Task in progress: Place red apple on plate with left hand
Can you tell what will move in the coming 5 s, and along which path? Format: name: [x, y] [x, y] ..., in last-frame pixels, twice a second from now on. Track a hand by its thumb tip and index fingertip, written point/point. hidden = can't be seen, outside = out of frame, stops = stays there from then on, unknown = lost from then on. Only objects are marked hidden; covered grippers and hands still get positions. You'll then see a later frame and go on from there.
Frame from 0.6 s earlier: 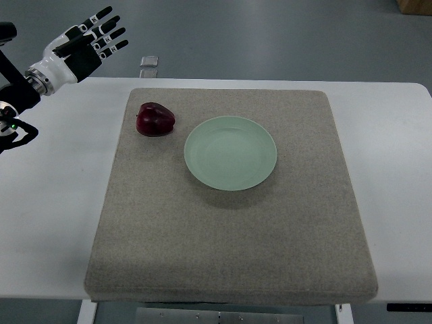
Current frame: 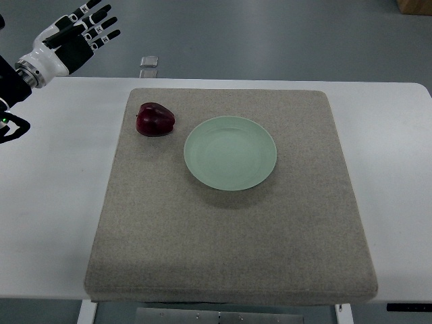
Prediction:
dark red apple: [155, 119] [155, 119] [155, 119] [155, 119] [155, 119] [155, 120] [153, 113] [174, 108] [213, 111] [226, 139] [224, 148]
black and white robot hand: [106, 14]/[101, 0] [117, 52]/[119, 17] [129, 88]/[137, 38] [141, 117]/[158, 71] [150, 141]/[175, 100] [149, 141]/[171, 107] [148, 132]/[167, 103] [168, 128]/[190, 98] [205, 133]/[232, 101] [218, 160]/[245, 130] [218, 164]/[247, 119]

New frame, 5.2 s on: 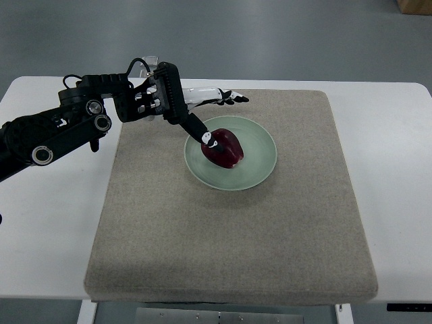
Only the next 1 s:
black and white robot hand: [222, 150]/[248, 100] [178, 47]/[171, 5] [142, 13]/[133, 1]

